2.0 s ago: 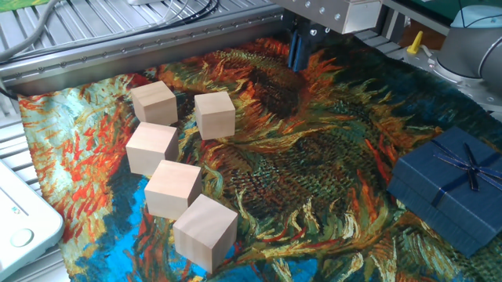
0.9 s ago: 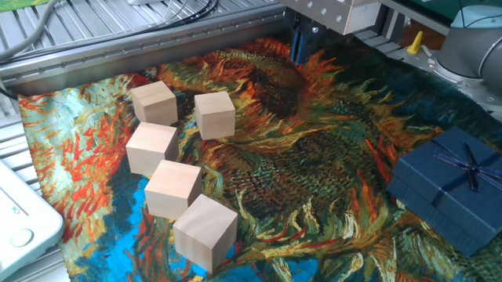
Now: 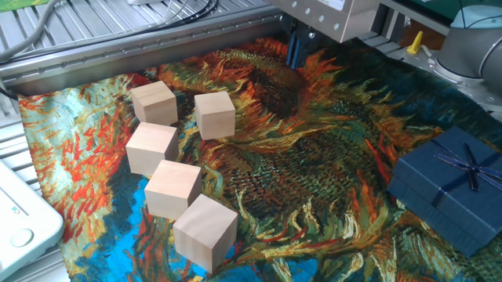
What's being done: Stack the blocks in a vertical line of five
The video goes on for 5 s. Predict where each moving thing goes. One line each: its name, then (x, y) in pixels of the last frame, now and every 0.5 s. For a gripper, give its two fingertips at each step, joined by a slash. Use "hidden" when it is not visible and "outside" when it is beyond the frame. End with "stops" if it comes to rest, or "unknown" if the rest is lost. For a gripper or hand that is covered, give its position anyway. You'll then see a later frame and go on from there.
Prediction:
gripper: (298, 61)/(294, 59) (289, 66)/(286, 63) (285, 71)/(282, 69) (288, 73)/(285, 71) (295, 72)/(291, 70) (296, 68)/(292, 66) (298, 69)/(295, 67) (302, 69)/(299, 67) (288, 70)/(285, 67) (277, 70)/(274, 67) (277, 74)/(273, 71)

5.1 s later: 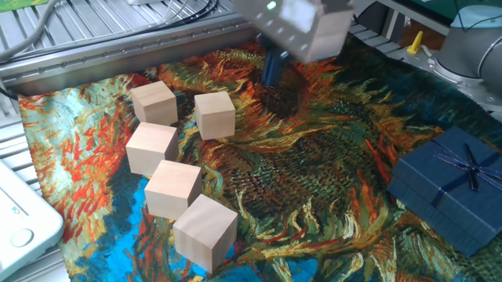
wooden cube: (173, 189) (173, 189) (173, 189) (173, 189) (173, 189) (175, 190) (181, 184) (195, 178) (239, 165) (246, 157) (246, 157)
gripper: (272, 79)/(269, 76) (212, 121)/(209, 118) (168, 169)/(166, 166) (162, 182)/(160, 178) (148, 186)/(146, 183) (143, 194)/(140, 190) (139, 200)/(137, 196) (160, 185)/(157, 182) (228, 171)/(225, 168) (228, 156)/(225, 153) (228, 155)/(225, 153)

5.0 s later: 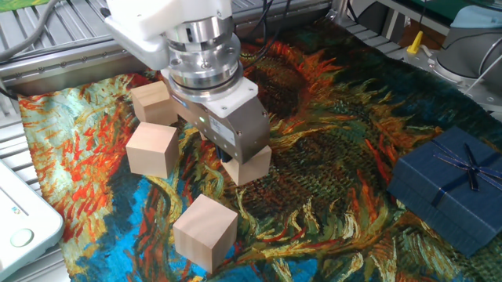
gripper: (228, 155)/(225, 153) (233, 160)/(230, 158) (236, 161)/(233, 158) (229, 156)/(226, 154) (224, 158)/(221, 156) (209, 166)/(206, 163) (195, 194)/(191, 191) (192, 204)/(188, 200) (207, 203)/(194, 193) (225, 205)/(194, 186) (239, 213)/(182, 181)

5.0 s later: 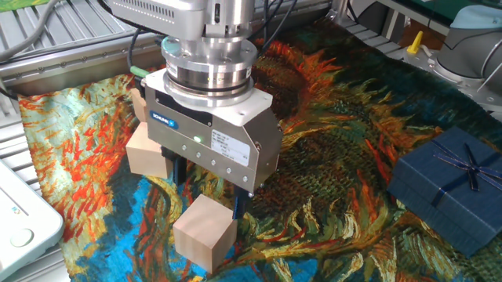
gripper: (238, 213)/(182, 182) (248, 211)/(182, 170) (247, 212)/(191, 179) (247, 222)/(191, 191) (242, 231)/(184, 201) (241, 240)/(182, 211) (245, 247)/(187, 217) (247, 249)/(189, 219) (237, 242)/(195, 218) (229, 233)/(201, 216) (225, 239)/(197, 222)

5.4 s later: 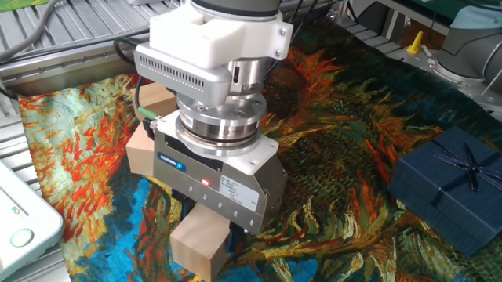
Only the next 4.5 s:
wooden cube: (202, 242) (202, 242) (202, 237) (202, 210) (204, 167) (216, 130) (231, 115) (239, 118) (246, 119) (248, 122)
gripper: (231, 245)/(189, 221) (222, 242)/(194, 225) (209, 227)/(205, 224) (210, 208)/(206, 205) (209, 162)/(205, 160) (216, 124)/(212, 122) (236, 104)/(233, 103) (243, 110)/(240, 107) (250, 110)/(247, 108) (255, 115)/(252, 113)

